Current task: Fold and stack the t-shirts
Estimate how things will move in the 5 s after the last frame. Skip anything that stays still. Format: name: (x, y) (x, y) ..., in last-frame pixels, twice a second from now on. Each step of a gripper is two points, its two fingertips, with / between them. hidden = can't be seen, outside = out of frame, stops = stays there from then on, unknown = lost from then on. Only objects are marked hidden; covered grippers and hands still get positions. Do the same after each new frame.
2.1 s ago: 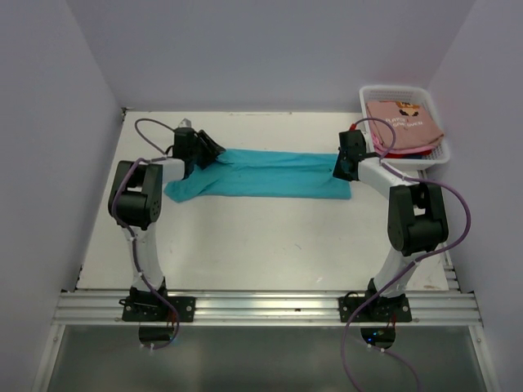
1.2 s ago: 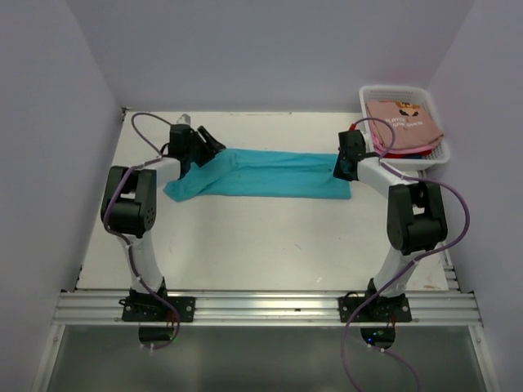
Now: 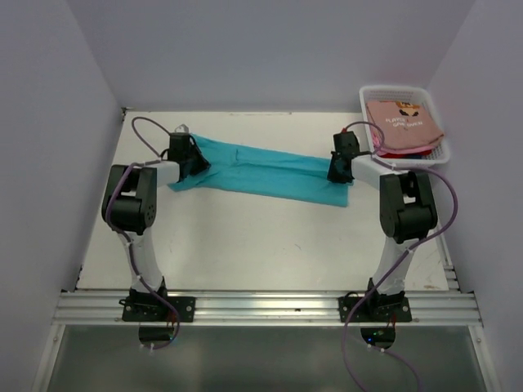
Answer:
teal t-shirt: (261, 171) (262, 183) (264, 198) (266, 199) (269, 200) (269, 200) (269, 200) (269, 201) (265, 204) (261, 208) (260, 209)
robot's left gripper: (208, 165)/(208, 165) (220, 152)/(220, 152) (233, 151)/(233, 151) (247, 150)/(247, 150) (247, 150)/(247, 150) (246, 150)/(246, 150) (246, 151)/(246, 151) (247, 147)/(247, 147) (253, 141)/(253, 141) (256, 132)/(257, 124) (225, 139)/(241, 139)
robot's right gripper: (333, 181)/(333, 181) (305, 226)/(305, 226) (287, 274)/(287, 274) (270, 271)/(270, 271) (295, 244)/(295, 244) (296, 251)/(296, 251) (298, 249)/(298, 249) (298, 254)/(298, 254) (272, 269)/(272, 269) (269, 264)/(269, 264) (267, 239)/(288, 233)

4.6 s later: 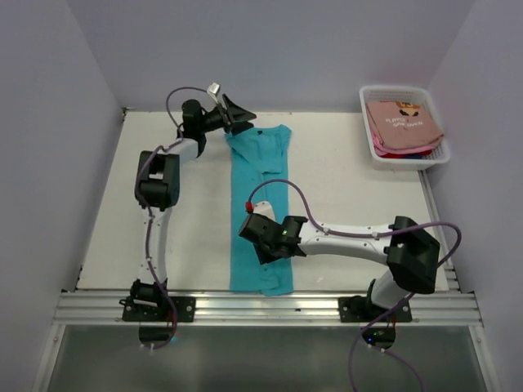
teal t-shirt: (260, 209) (260, 209) (260, 209) (260, 209) (260, 209) (260, 209) (260, 209) (260, 205) (260, 197) (260, 188) (258, 182)
robot's left gripper: (253, 124)/(255, 116) (225, 186)/(242, 185) (215, 245)/(231, 244) (225, 270)/(237, 268) (228, 281)/(240, 279) (231, 288)/(244, 286) (234, 289)/(234, 288) (233, 271)/(233, 271) (235, 250)/(235, 250) (233, 237)/(233, 237) (228, 212)/(228, 212)
robot's right gripper: (262, 256)/(270, 253) (278, 246)/(297, 241) (294, 260)/(307, 260) (283, 278)/(293, 279) (283, 282)/(292, 283) (288, 285)/(297, 286) (285, 287)/(285, 287) (287, 280)/(287, 280) (290, 262)/(290, 262) (290, 234)/(290, 234) (279, 212)/(279, 212)

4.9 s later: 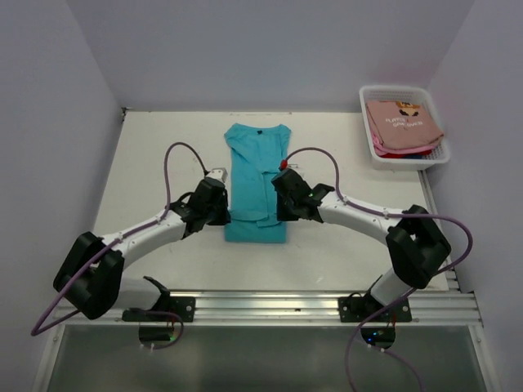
robot's left gripper: (228, 216)/(228, 216) (233, 198)/(233, 198) (227, 180)/(239, 179) (209, 135)/(236, 133) (240, 186)/(241, 186) (225, 213)/(227, 213) (222, 225)/(224, 225) (221, 223)/(223, 223) (223, 227)/(224, 227) (227, 235)/(243, 230) (236, 235)/(248, 227)
robot's right gripper: (280, 216)/(280, 215) (280, 196)/(281, 196) (273, 181)/(288, 181) (278, 150)/(306, 151) (285, 189)/(285, 189) (282, 216)/(292, 217) (277, 222)/(286, 224) (273, 222)/(276, 223) (283, 224)/(283, 224) (286, 223)/(286, 223) (287, 224)/(288, 224)

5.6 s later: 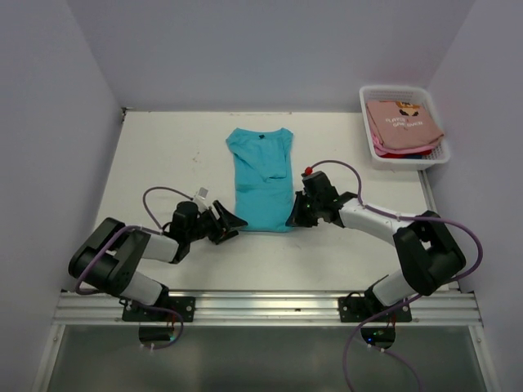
teal t-shirt: (262, 180) (262, 180) (262, 180) (262, 181) (262, 184) (262, 186) (261, 198) (262, 209) (263, 208) (263, 198) (263, 175)
robot's left gripper: (238, 231)/(246, 223) (241, 227)/(247, 221) (241, 225)/(246, 221) (244, 226)/(244, 226) (243, 227)/(243, 227) (240, 228)/(240, 228) (234, 241)/(234, 241) (227, 245)/(227, 245) (232, 230)/(232, 230) (234, 190)/(234, 190) (221, 146)/(239, 136)
robot's right gripper: (288, 224)/(288, 224) (288, 224)/(288, 224) (288, 224)/(288, 224) (288, 224)/(288, 224) (289, 224)/(289, 224) (290, 222)/(291, 222) (294, 229)/(294, 229) (293, 242)/(293, 242) (289, 220)/(289, 220) (287, 188)/(287, 188) (271, 129)/(294, 133)

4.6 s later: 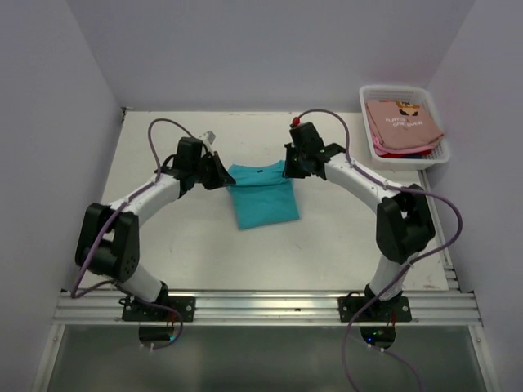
teal t-shirt: (263, 195) (263, 168) (263, 160) (264, 160) (268, 159) (271, 161) (273, 162) (274, 167) (247, 173) (209, 167) (175, 147)
robot's left gripper: (234, 182)/(234, 182) (211, 135)/(230, 125) (212, 143)/(232, 136) (221, 171)/(238, 162) (235, 157)/(250, 148) (243, 157)/(259, 149) (256, 159)/(266, 153) (264, 164)/(264, 164) (237, 165)/(237, 165) (194, 160)/(194, 160) (159, 143)/(159, 142)
robot's right gripper: (286, 175)/(286, 175) (282, 138)/(305, 142) (289, 137)/(314, 141) (287, 155)/(287, 155) (277, 150)/(277, 150) (279, 163)/(279, 163) (279, 164)/(279, 164) (281, 168)/(281, 168) (282, 146)/(295, 146) (293, 185)/(307, 185) (288, 213)/(310, 211)

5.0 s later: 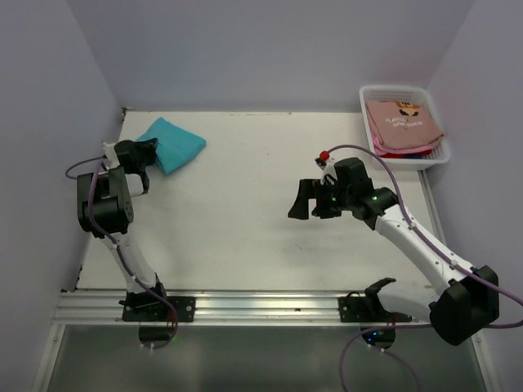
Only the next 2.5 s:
teal t-shirt: (172, 145) (151, 137) (140, 130) stops
robot's left gripper: (155, 141)/(155, 140) (129, 138)/(129, 138) (124, 127)/(124, 127) (135, 139)/(127, 119) (133, 146)/(128, 125) (165, 129)/(185, 122)
robot's right gripper: (289, 214)/(311, 213) (291, 220)/(314, 219) (286, 222)/(310, 221) (284, 224)/(307, 222) (283, 229)/(306, 226) (284, 214)/(308, 209)

